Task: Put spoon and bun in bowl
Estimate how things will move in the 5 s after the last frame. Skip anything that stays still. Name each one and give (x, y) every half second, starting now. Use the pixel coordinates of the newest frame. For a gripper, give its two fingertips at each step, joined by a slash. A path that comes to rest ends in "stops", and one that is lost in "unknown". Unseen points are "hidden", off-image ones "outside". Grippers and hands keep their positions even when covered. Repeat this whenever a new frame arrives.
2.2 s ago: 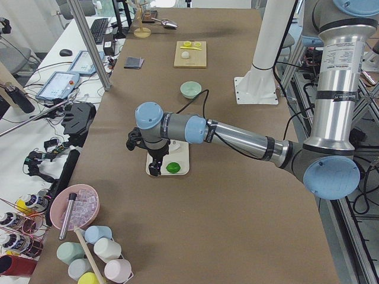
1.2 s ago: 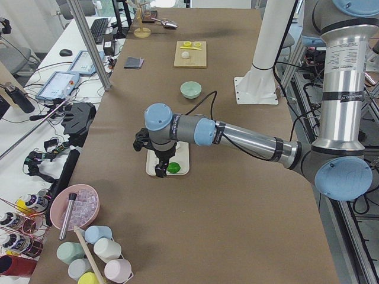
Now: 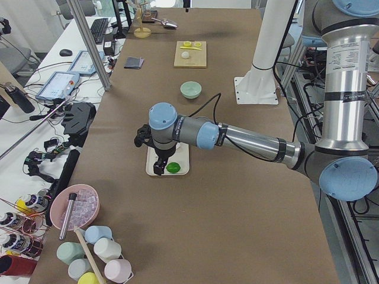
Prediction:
white spoon: (169, 150) (169, 150) (169, 150) (169, 150) (169, 150) (169, 150) (169, 150) (169, 149) (169, 148) (169, 146) (175, 121)
white round bun: (185, 55) (185, 55) (185, 55) (185, 55) (185, 55) (185, 54) (183, 52) (181, 50) stops
robot's left gripper: (162, 172)/(171, 154) (156, 163)/(166, 146) (154, 148)/(160, 131) (154, 135)/(158, 121) (156, 133)/(159, 120) (157, 134)/(160, 121) (159, 142)/(162, 130) (160, 155)/(163, 143) (162, 158)/(164, 150) (163, 150)/(164, 148) (161, 120)/(161, 119)
robot's right gripper: (186, 11)/(184, 6) (187, 13)/(184, 10) (186, 23)/(184, 19) (185, 37)/(183, 32) (187, 49)/(185, 43) (186, 55)/(184, 50) (184, 52)/(184, 51) (180, 47)/(180, 46) (179, 45)/(178, 45) (178, 45)/(178, 45) (179, 48)/(179, 48)

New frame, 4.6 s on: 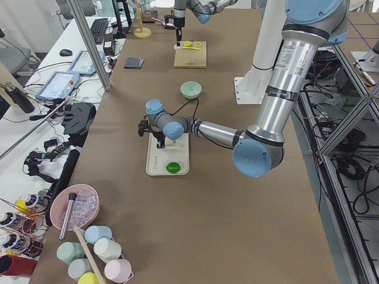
white spoon: (169, 146) (175, 118) (181, 90) (183, 86) (184, 88) stops
white round bun: (178, 47) (179, 49) (180, 51) (184, 62) (189, 76) (193, 89) stops
robot's left gripper: (163, 148)/(163, 147) (162, 116)/(162, 115) (177, 87)/(177, 86) (179, 86)/(180, 81) (162, 102)/(165, 89) (157, 109)/(161, 95) (156, 109)/(160, 95) (152, 135)/(158, 120) (154, 166)/(162, 149) (162, 183)/(170, 165) (168, 195)/(173, 175)
robot's right gripper: (178, 45)/(178, 45) (179, 49)/(179, 48) (180, 52)/(180, 52) (183, 58)/(183, 58) (189, 70)/(189, 70) (192, 79)/(192, 78) (186, 69)/(188, 65) (180, 41)/(179, 37) (179, 20)/(177, 16) (181, 12)/(178, 7) (182, 9)/(179, 4)

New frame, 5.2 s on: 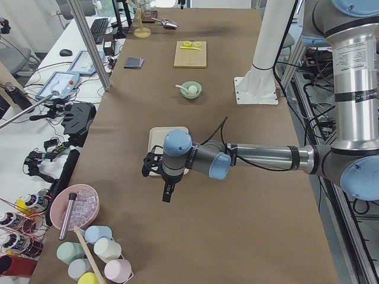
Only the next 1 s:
robot's left gripper: (167, 199)/(172, 179) (160, 197)/(166, 178) (157, 189)/(163, 170)

